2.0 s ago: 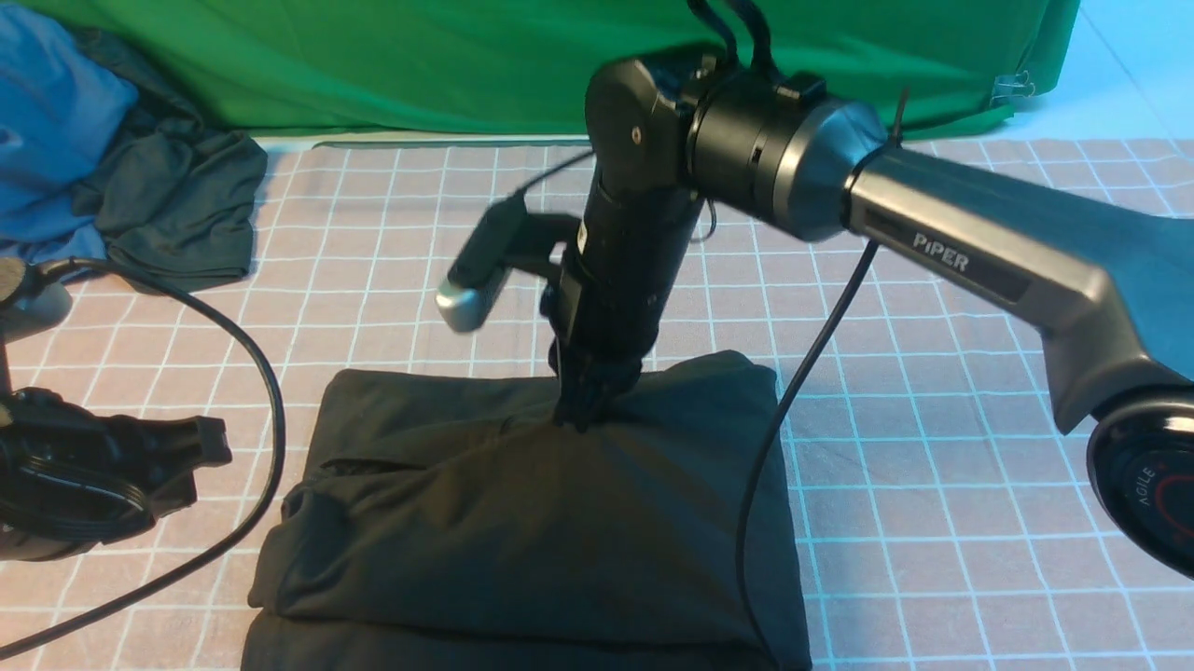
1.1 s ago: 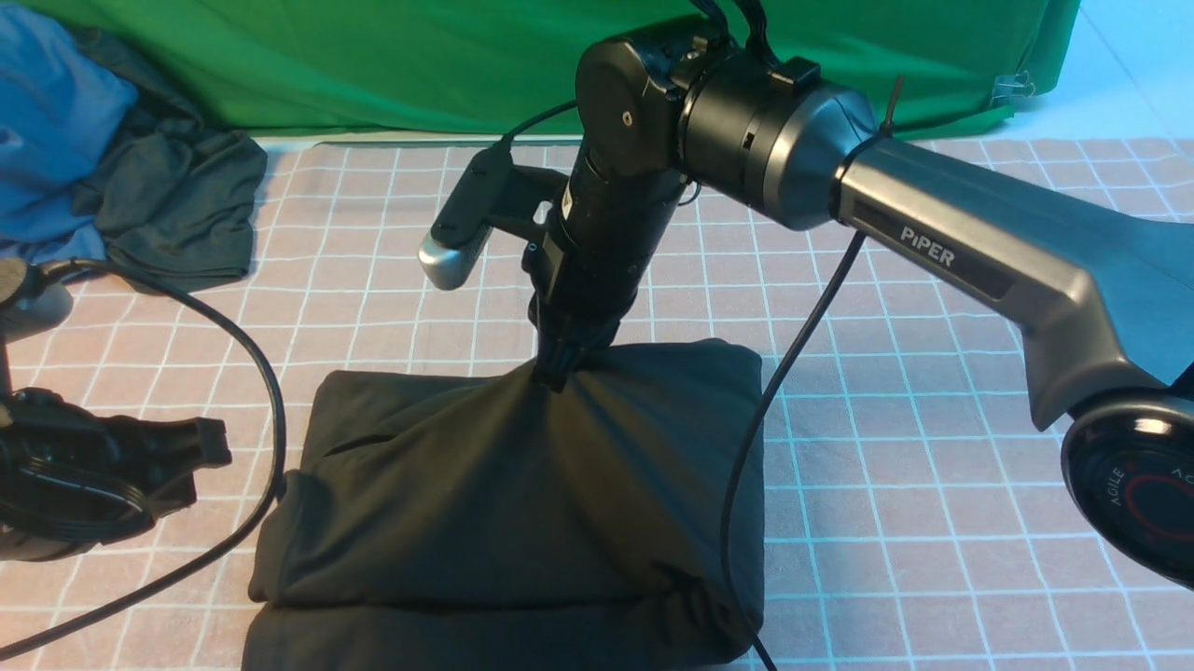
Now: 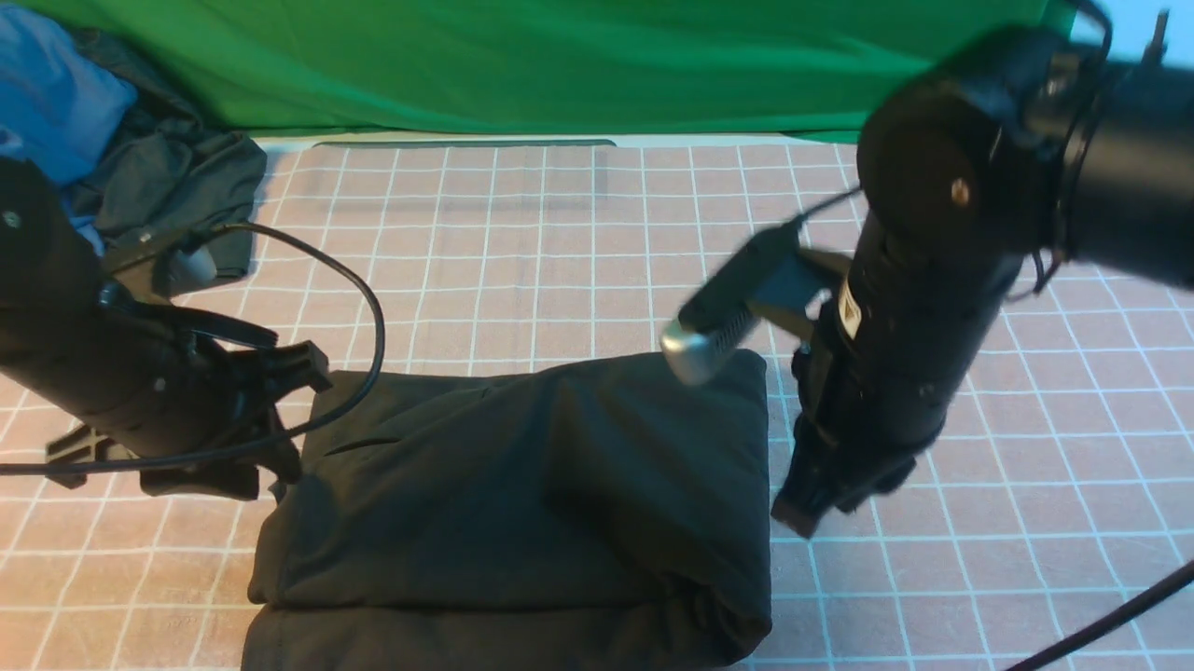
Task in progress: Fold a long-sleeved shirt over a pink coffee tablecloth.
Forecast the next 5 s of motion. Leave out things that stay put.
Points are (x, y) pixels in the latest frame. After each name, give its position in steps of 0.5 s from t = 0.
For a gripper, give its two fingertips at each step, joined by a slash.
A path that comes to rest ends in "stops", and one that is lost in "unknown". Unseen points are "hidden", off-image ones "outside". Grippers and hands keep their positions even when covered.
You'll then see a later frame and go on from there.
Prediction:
dark long-sleeved shirt: (524, 516) (524, 516) (524, 516) (523, 516) (524, 516) (531, 517) (548, 518) stops
robot's left gripper: (258, 480)/(295, 467) (292, 501)/(350, 481) (283, 476)/(288, 475) (235, 439)/(241, 438) (216, 436)/(249, 429) (281, 408)/(298, 401) (288, 420)/(290, 420) (348, 395)/(351, 394) (448, 430)/(508, 429) (467, 467)/(491, 470) (471, 429)/(475, 429)
robot's right gripper: (831, 493)/(835, 488) (807, 498)/(810, 493) (755, 503)/(758, 498) (741, 511)/(746, 505) (706, 519)/(712, 512) (628, 535)/(634, 529) (782, 588)/(789, 581) (742, 401)/(750, 394) (754, 401)/(762, 394) (744, 388)/(752, 381) (739, 384)/(749, 376)

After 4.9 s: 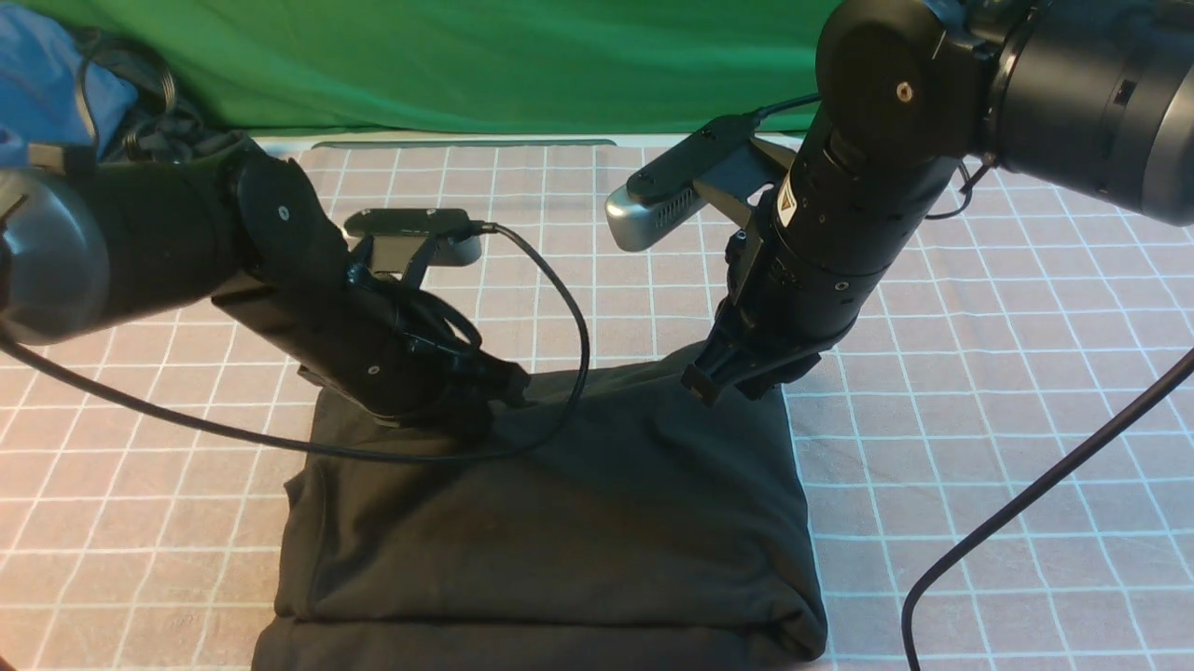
robot's left gripper: (480, 428)/(484, 429) (450, 402)/(454, 403) (423, 385)/(465, 388) (404, 367)/(407, 367) (390, 527)/(392, 527) (355, 615)/(357, 615) (305, 494)/(308, 494) (94, 405)/(97, 405) outside outside outside
robot's right gripper: (741, 385)/(749, 377) (734, 378)/(743, 369) (718, 461)/(725, 454) (660, 590)/(665, 584) (751, 557)/(756, 551) (718, 524)/(723, 518) (773, 432)/(780, 426) (1052, 84)/(1062, 78) outside outside outside

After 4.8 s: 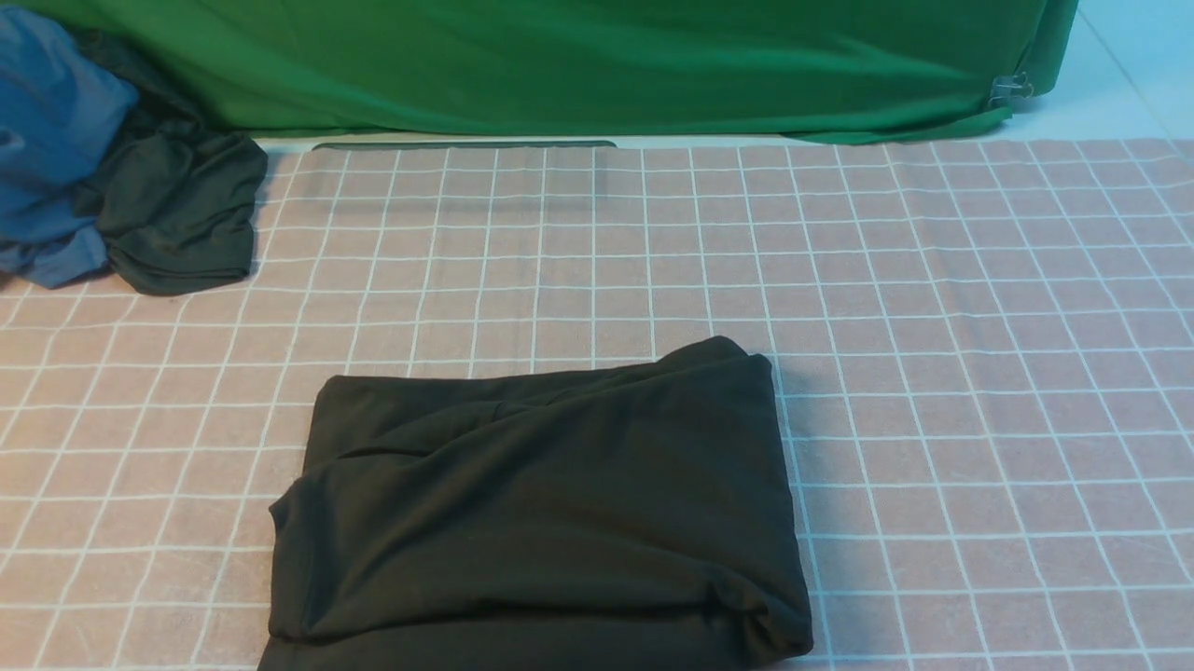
robot's left gripper: outside outside (21, 497)/(24, 497) (52, 569)/(55, 569) (46, 563)/(48, 563) stops

